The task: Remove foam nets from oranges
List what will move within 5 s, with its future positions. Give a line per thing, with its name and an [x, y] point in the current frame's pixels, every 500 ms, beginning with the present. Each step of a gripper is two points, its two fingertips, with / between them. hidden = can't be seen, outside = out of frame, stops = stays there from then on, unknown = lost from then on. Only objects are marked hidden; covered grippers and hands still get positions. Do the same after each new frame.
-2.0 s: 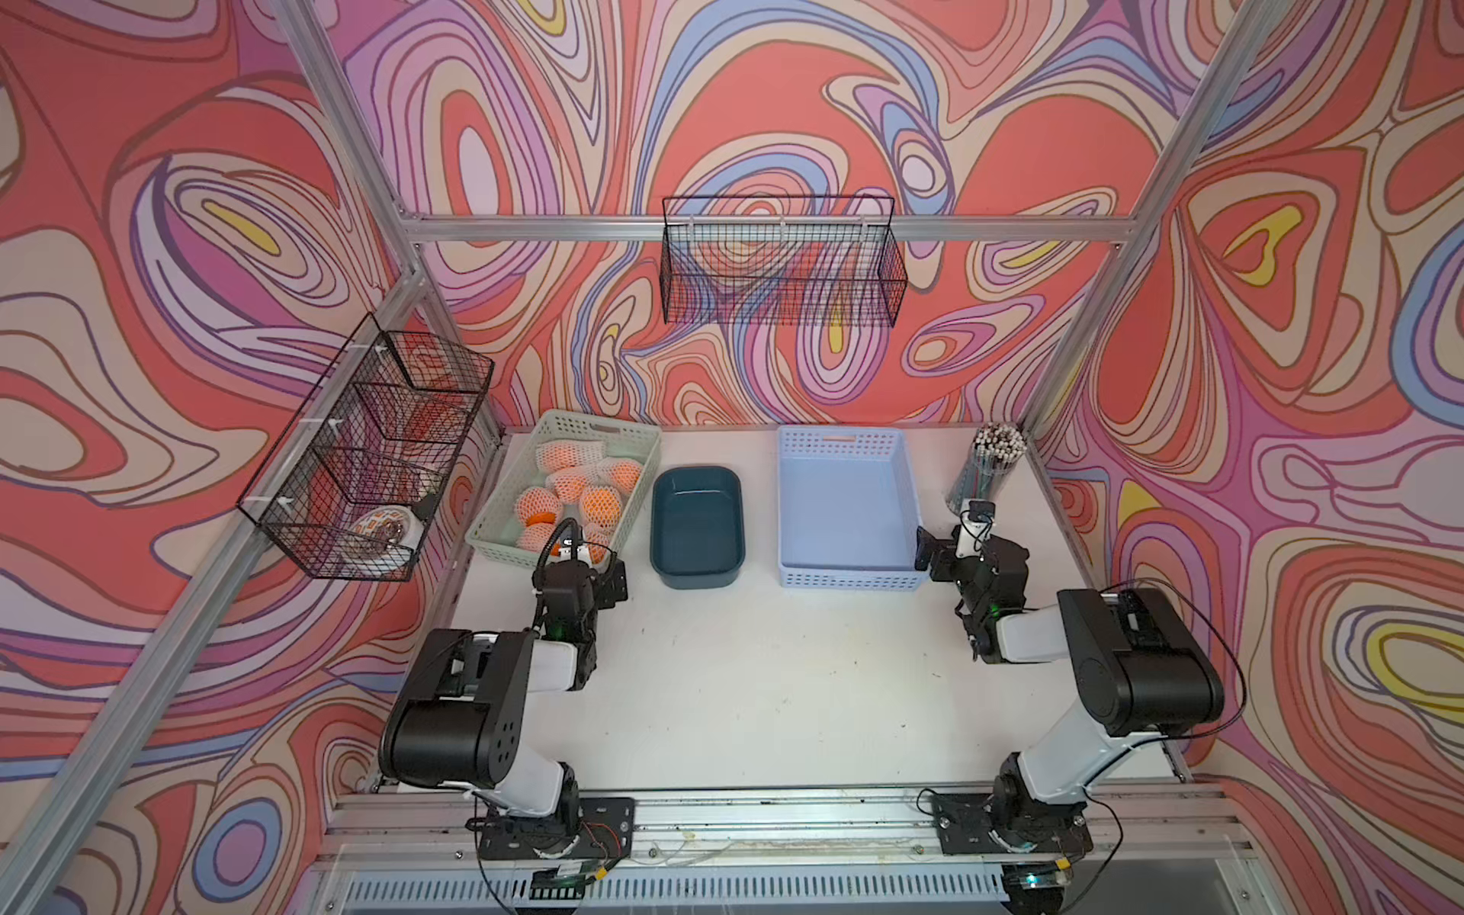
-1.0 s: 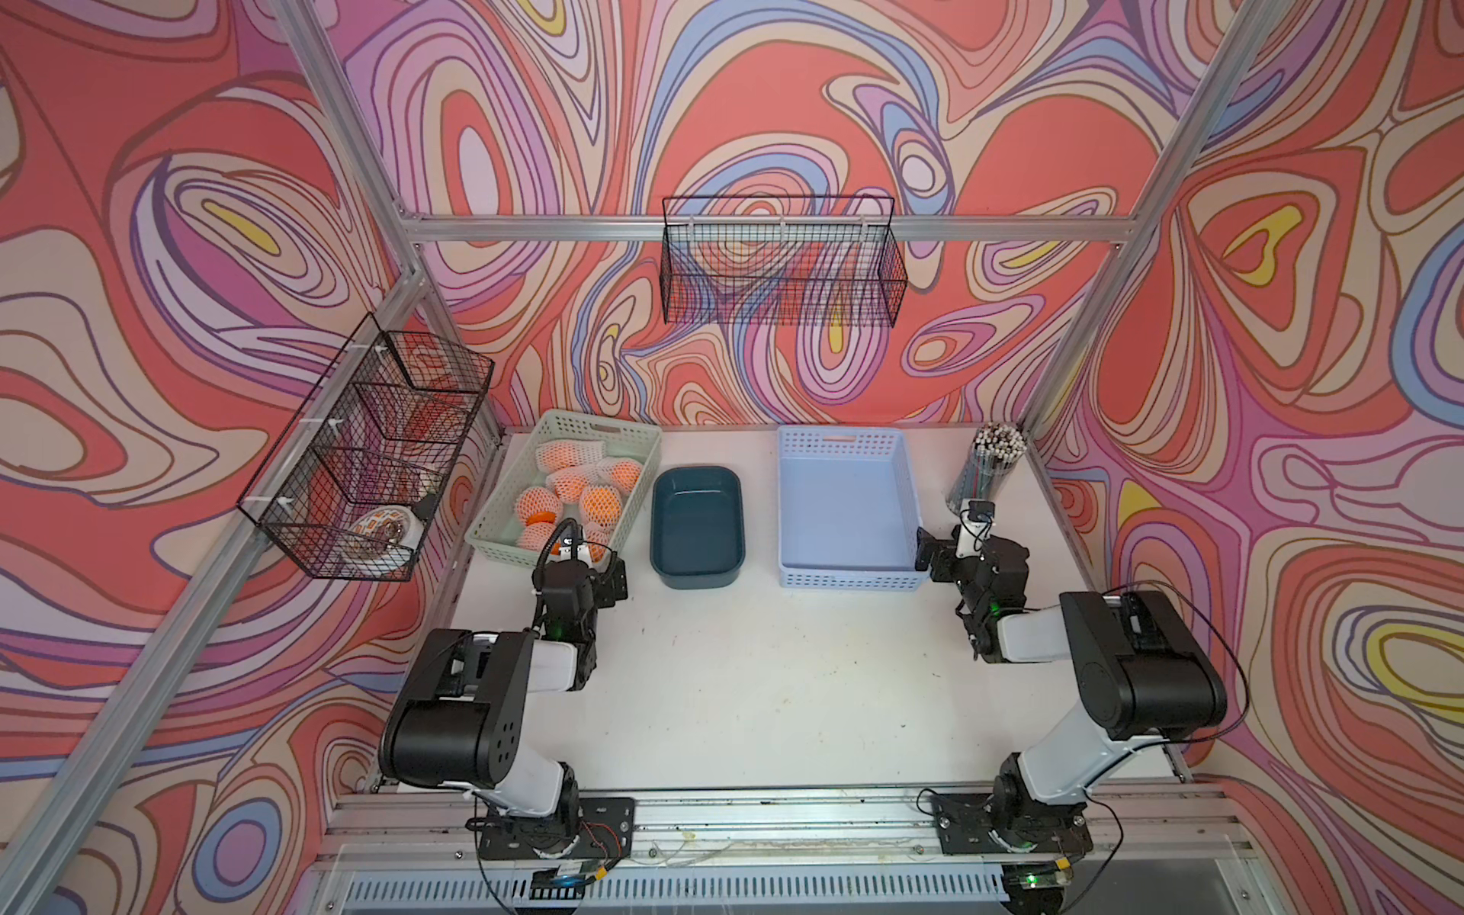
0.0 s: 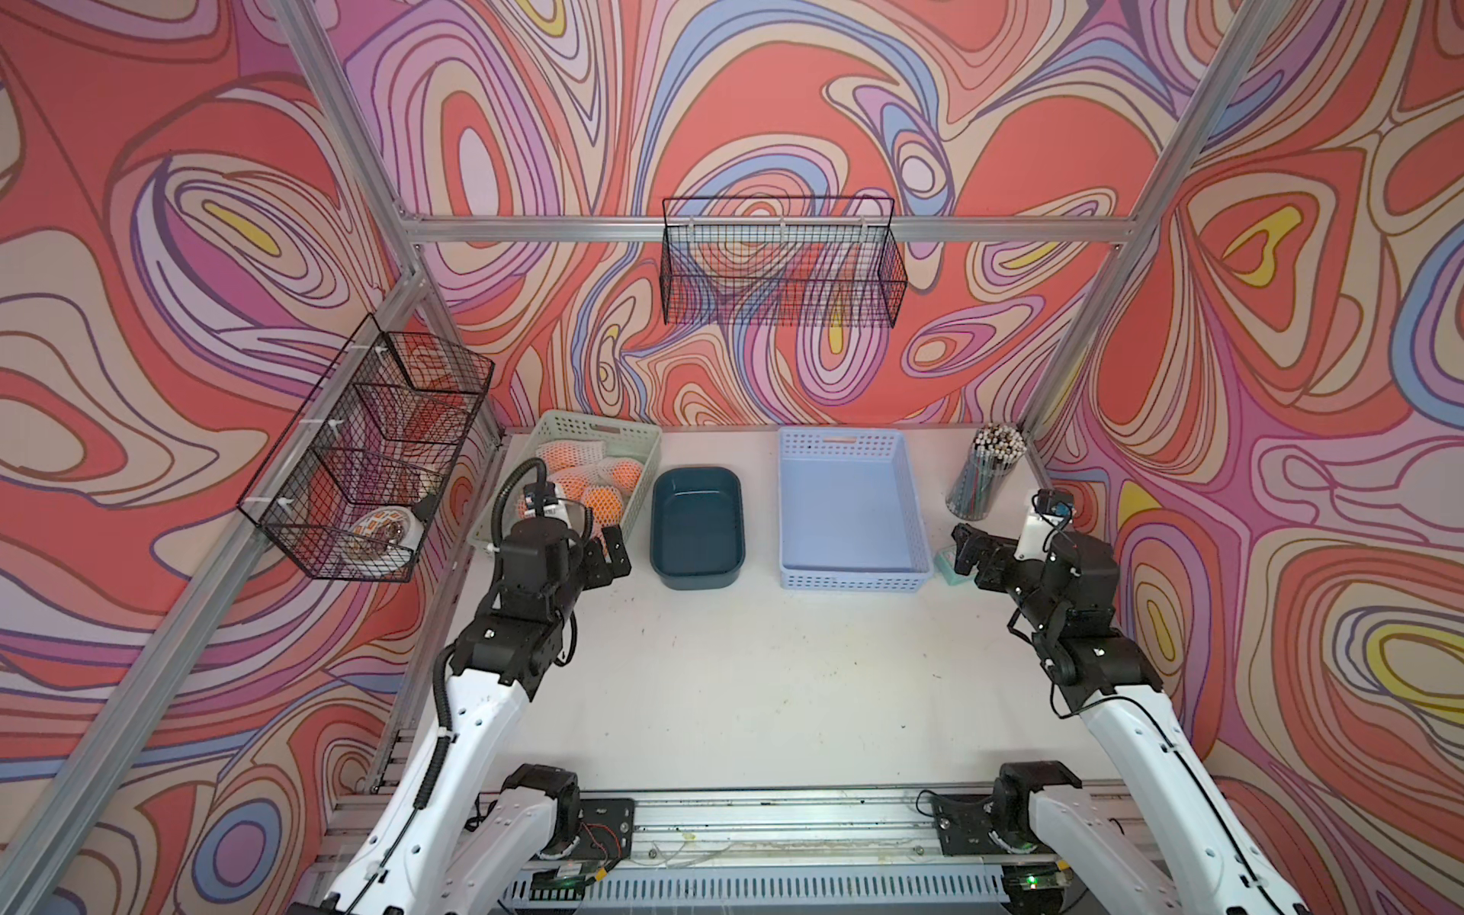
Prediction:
orange: [599, 503] [599, 503] [599, 503] [599, 503] [599, 503] [599, 503] [599, 503] [599, 504] [594, 500] [587, 486] [630, 492]
white foam net: [599, 503] [599, 503] [599, 503] [599, 503] [599, 503] [599, 503] [599, 503] [599, 504] [594, 500] [587, 488] [630, 494]
robot's left gripper: [557, 540]/[619, 527] [571, 514]/[634, 500] [554, 521]/[612, 507] [568, 512]/[617, 496] [575, 511]/[617, 491] [580, 508]/[621, 487] [581, 513]/[620, 494] [580, 514]/[619, 498] [582, 520]/[613, 507] [571, 489]/[604, 475] [601, 475]/[638, 462]
robot's right gripper: [959, 527]/[1018, 537] [949, 526]/[1005, 541] [896, 533]/[949, 542] [867, 532]/[918, 537] [846, 530]/[896, 533] [834, 526]/[883, 527] [825, 522]/[873, 524] [817, 503]/[863, 505] [814, 503]/[860, 505] stops

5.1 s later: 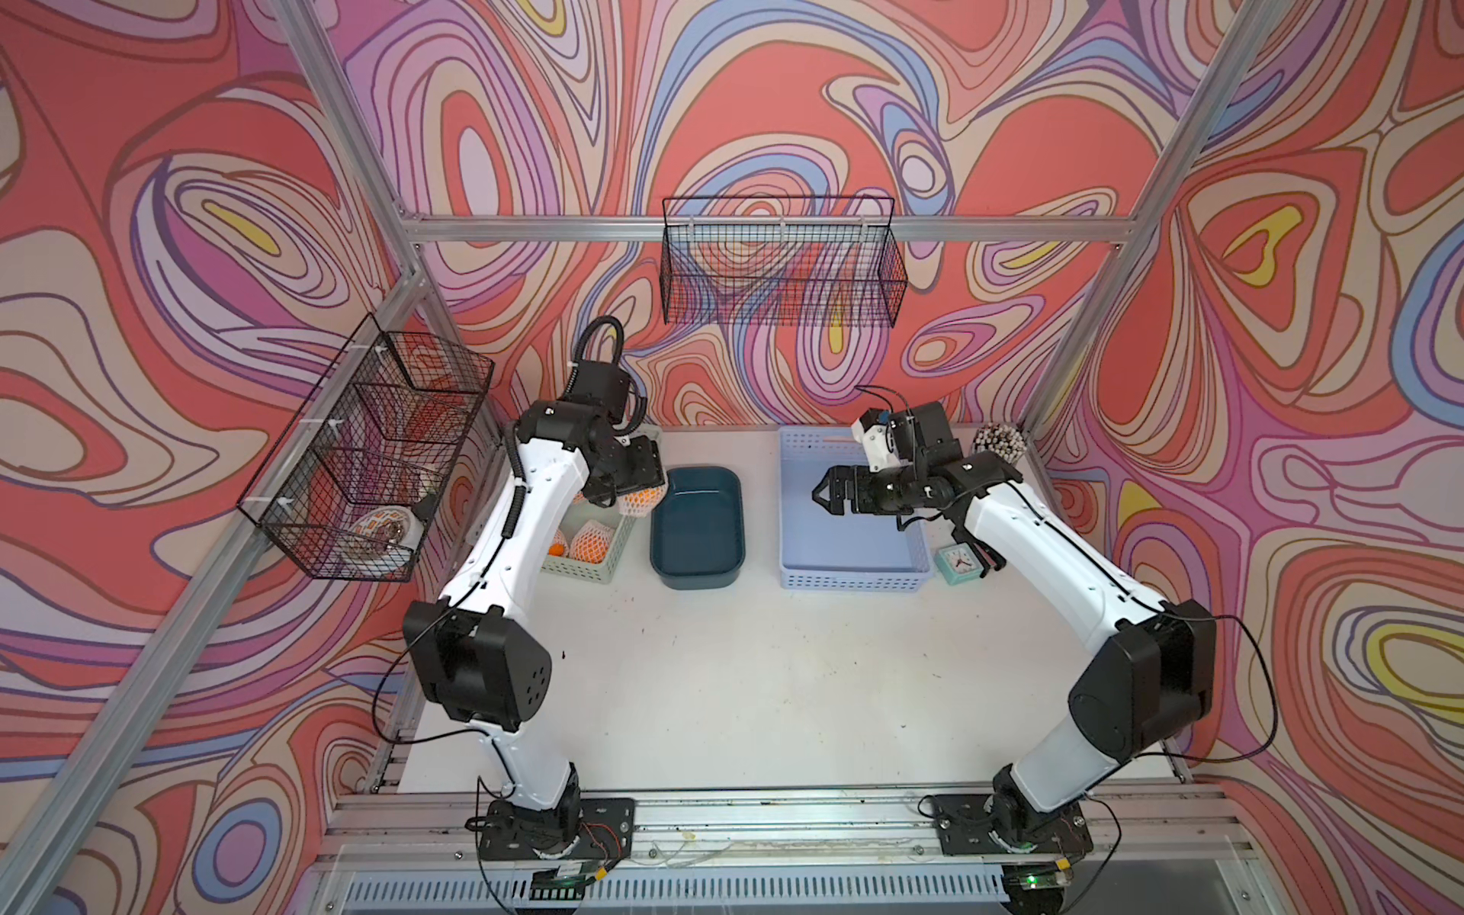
orange: [640, 494] [700, 615] [722, 638] [739, 656] [739, 653] [739, 652] [739, 649] [739, 647] [742, 647] [745, 645] [753, 634]
white foam net: [640, 496] [698, 618] [719, 640] [737, 658] [737, 657] [735, 655] [735, 651] [737, 647] [739, 647] [743, 645] [750, 631]
robot's left gripper: [621, 489]/[660, 478] [678, 613]/[720, 605] [712, 646]/[751, 642] [716, 654]/[764, 648] [717, 638]/[776, 627] [686, 647]/[743, 631] [694, 663]/[739, 648] [696, 679]/[735, 665] [704, 683]/[737, 671] [716, 678]/[743, 668] [738, 651]/[746, 647]
robot's right gripper: [814, 496]/[862, 497] [827, 531]/[874, 539] [849, 574]/[901, 591] [844, 579]/[895, 596] [836, 586]/[885, 603] [794, 601]/[836, 612] [760, 618]/[796, 628] [748, 630]/[780, 638] stops

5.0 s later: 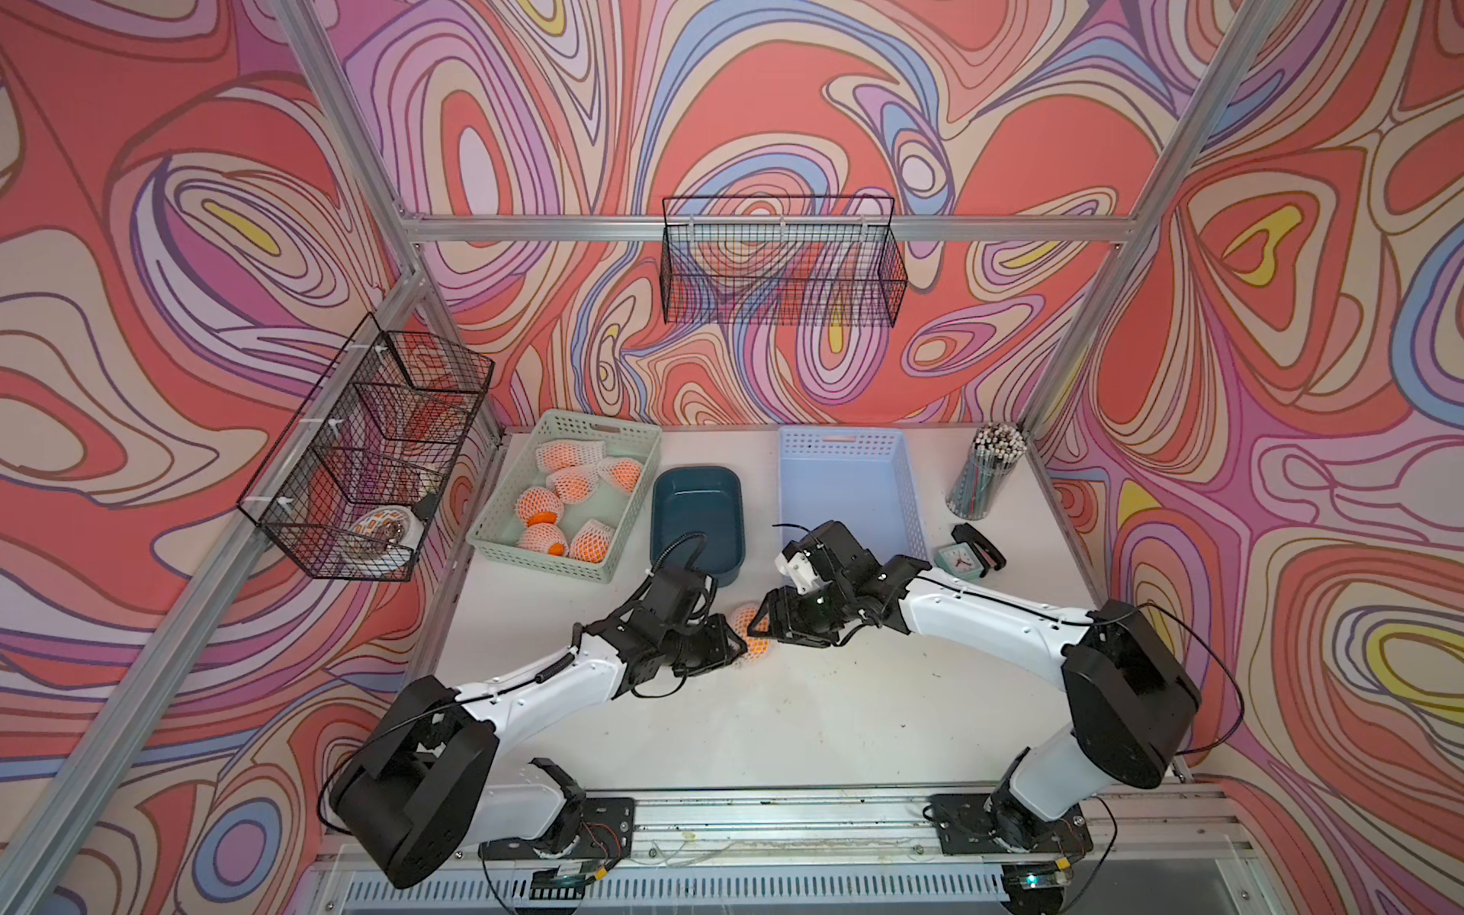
robot's left gripper: [738, 651]/[746, 647] [747, 642]/[748, 641] [752, 646]/[754, 645] [750, 642]/[760, 637] [730, 631]/[753, 619] [713, 651]/[739, 639] [712, 650]/[733, 641] [733, 630]/[734, 629] [745, 633]/[746, 632] [755, 628]/[756, 627] [774, 619]/[774, 619]

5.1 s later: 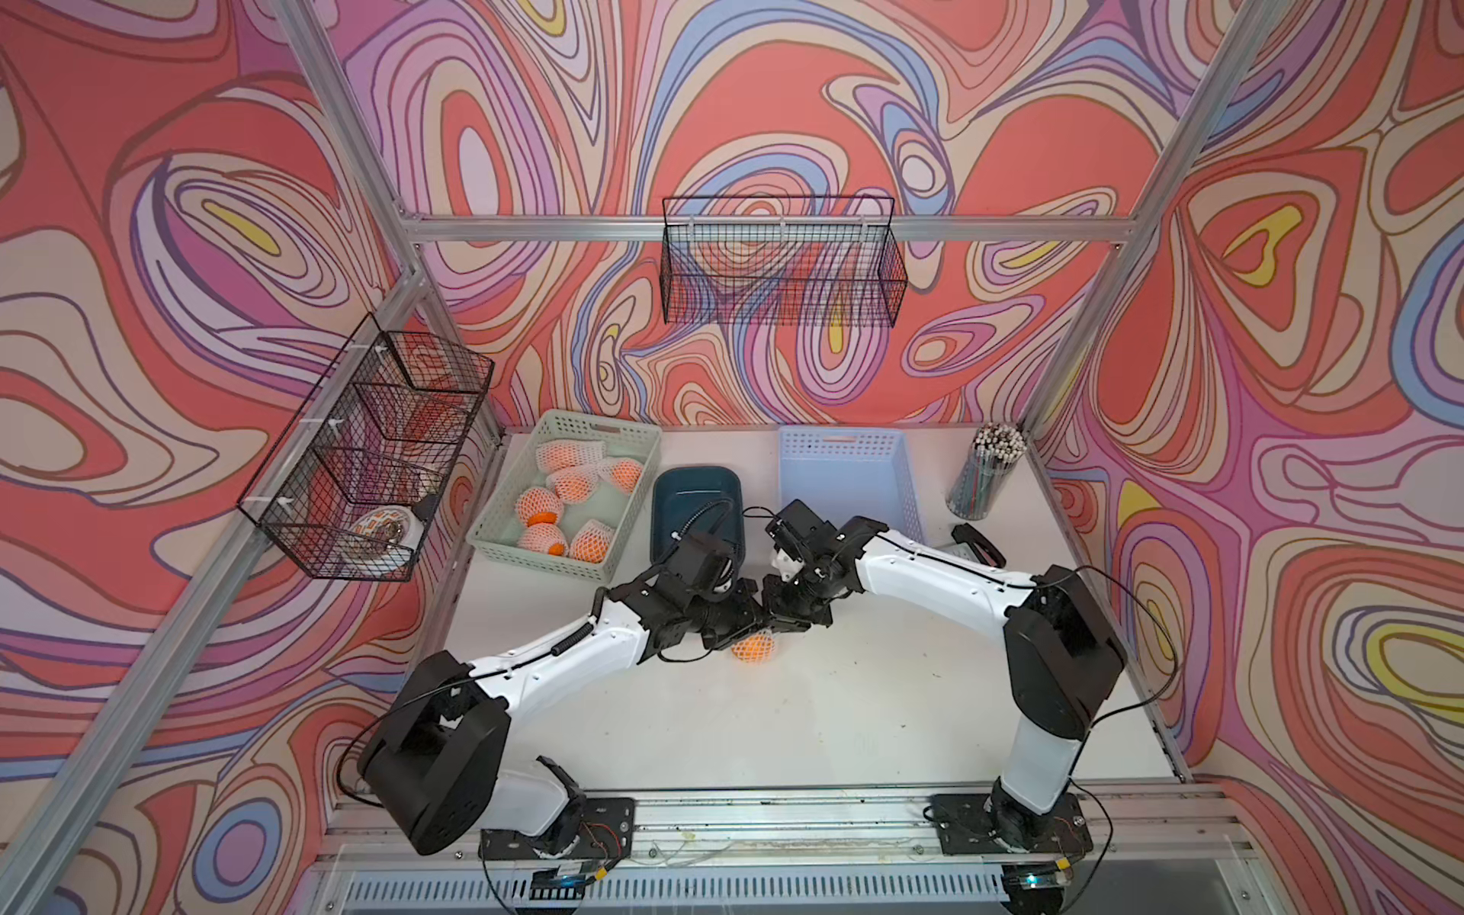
orange: [750, 645] [755, 654] [723, 690] [720, 698] stops
white foam net: [750, 640] [755, 645] [748, 620] [727, 584] [707, 549] [705, 546] [705, 543] [707, 531] [717, 531] [715, 539] [709, 543]
robot's left gripper: [772, 621]/[773, 620] [743, 621]/[769, 605] [700, 615]/[735, 590] [658, 621]/[701, 593] [606, 652]/[657, 622] [609, 654]/[661, 623] [655, 606]/[707, 578] [662, 568]/[710, 540] [656, 551]/[701, 524] [649, 549]/[692, 520] [620, 557]/[668, 528]
robot's right gripper: [766, 629]/[769, 629] [762, 616]/[763, 616] [755, 594]/[757, 594] [722, 543]/[724, 543] [707, 528]/[722, 533] [698, 509]/[734, 519] [706, 522]/[743, 532] [703, 515]/[739, 527] [706, 515]/[742, 528] [699, 500]/[735, 513] [743, 553]/[783, 560]

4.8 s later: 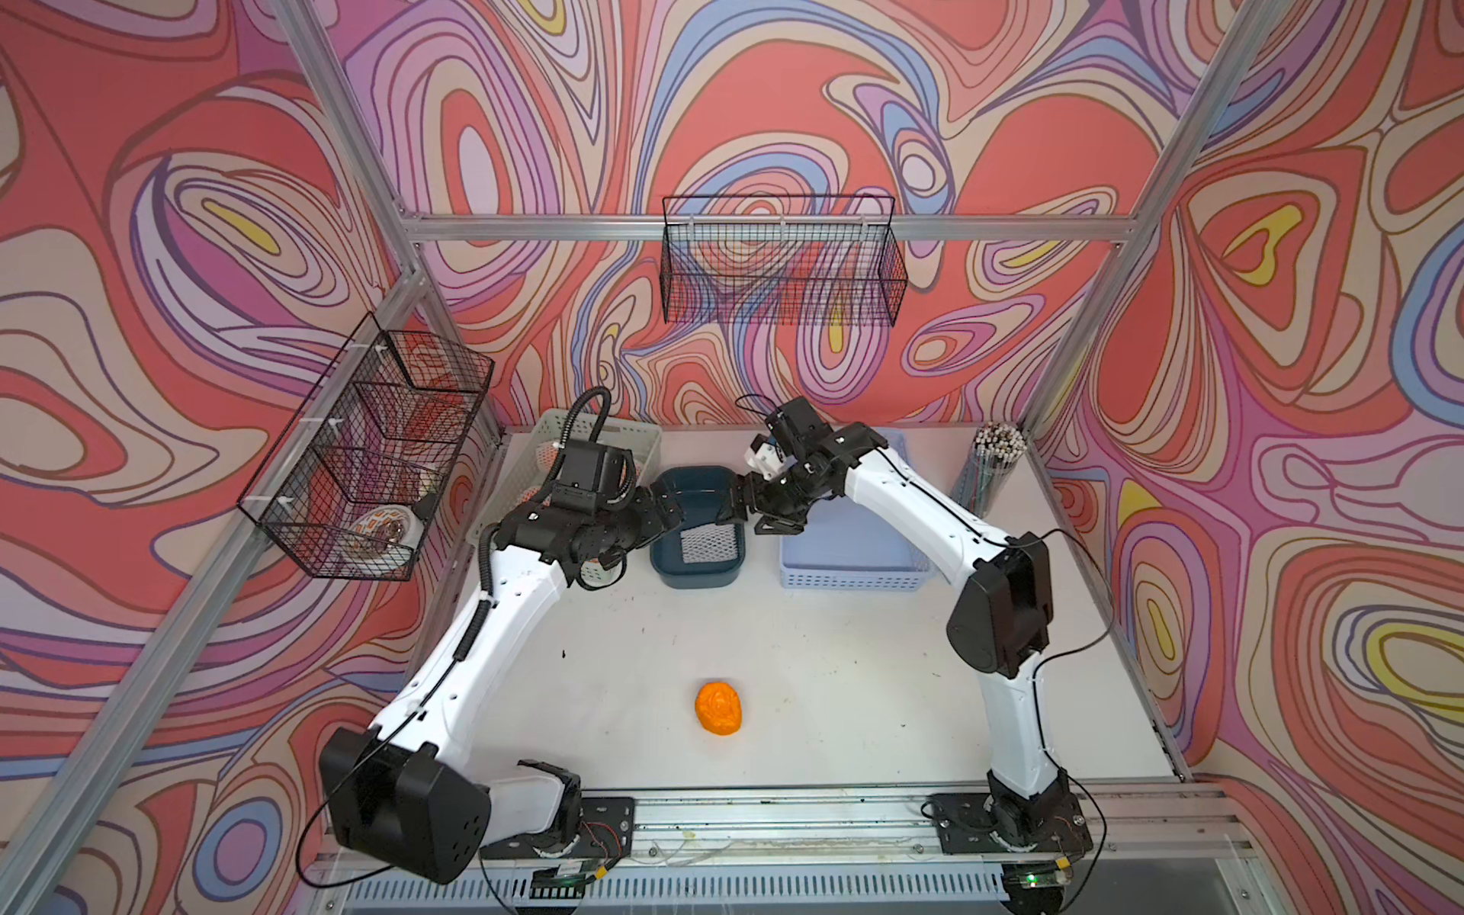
orange: [718, 707] [719, 708] [720, 709] [723, 709] [725, 709] [723, 695] [760, 565] [801, 523] [808, 527] [807, 541] [802, 544]
robot's left gripper: [635, 538]/[681, 509] [593, 639]/[646, 609] [551, 703]/[612, 673] [535, 716]/[600, 684] [531, 721]/[595, 689] [526, 713]/[592, 682] [528, 676]/[594, 648] [529, 652]/[597, 623] [534, 645]/[602, 615] [546, 627]/[613, 597] [556, 589]/[623, 563]
robot's right gripper: [719, 522]/[756, 532] [725, 658]/[770, 647] [703, 725]/[753, 696] [702, 722]/[750, 694] [705, 719]/[740, 697] [705, 701]/[737, 681] [741, 561]/[773, 559] [794, 503]/[820, 512] [792, 520]/[816, 529] [793, 535]/[820, 547] [791, 533]/[827, 546]

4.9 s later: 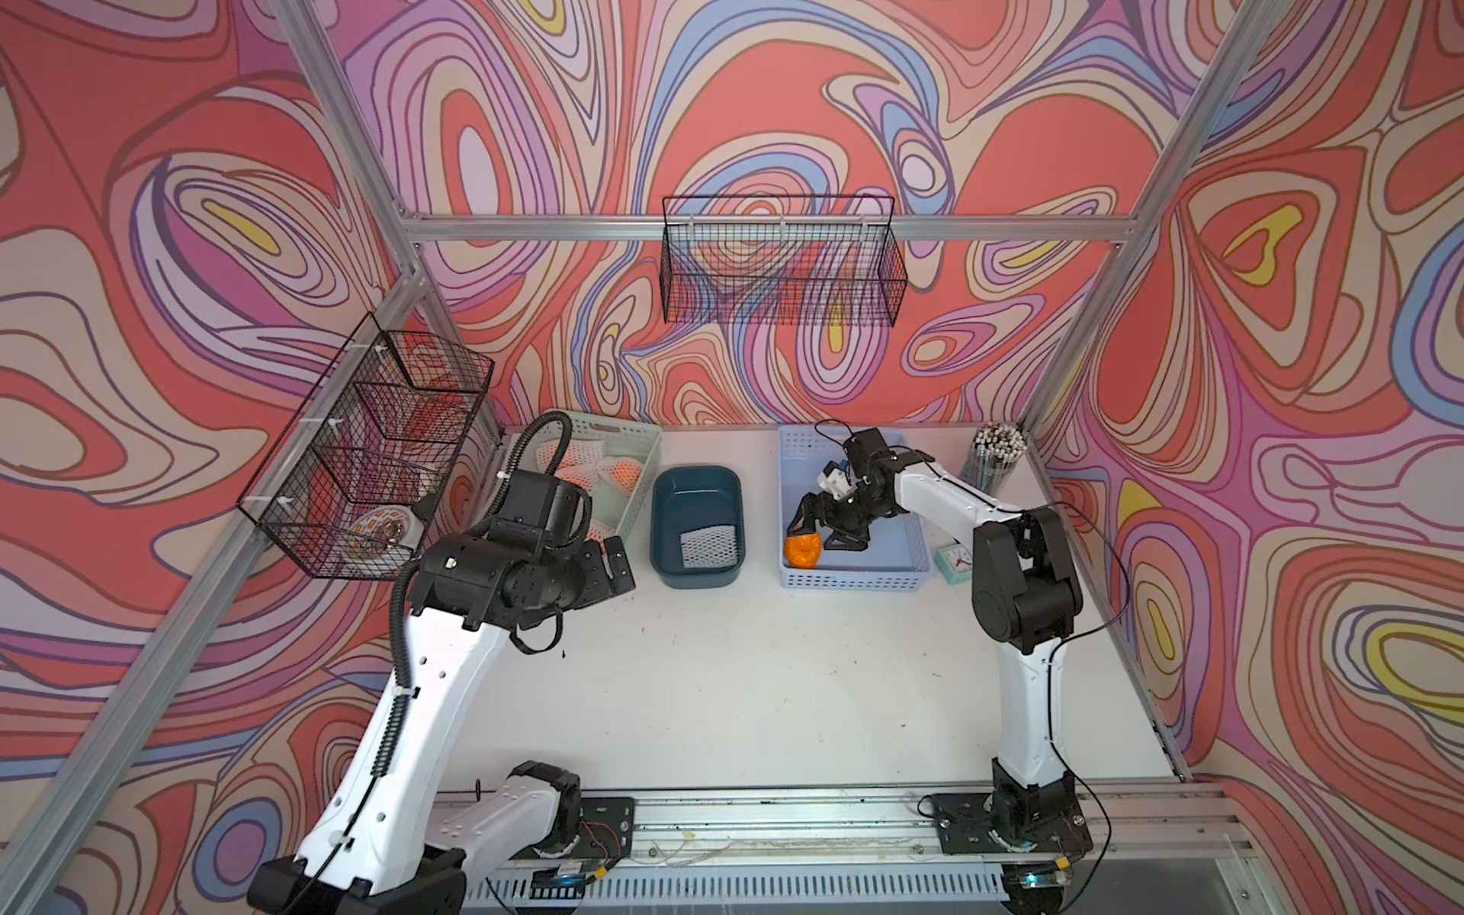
robot's left gripper: [559, 596]/[627, 571] [554, 558]/[614, 537] [557, 545]/[606, 531] [560, 541]/[606, 527] [568, 539]/[610, 527] [568, 541]/[610, 530] [569, 551]/[611, 540] [572, 552]/[612, 542] [580, 551]/[608, 543] [578, 547]/[605, 539] [568, 547]/[607, 535]
robot's right gripper: [789, 533]/[825, 547] [800, 494]/[841, 506] [816, 498]/[858, 510] [823, 520]/[866, 532] [827, 528]/[871, 539] stops

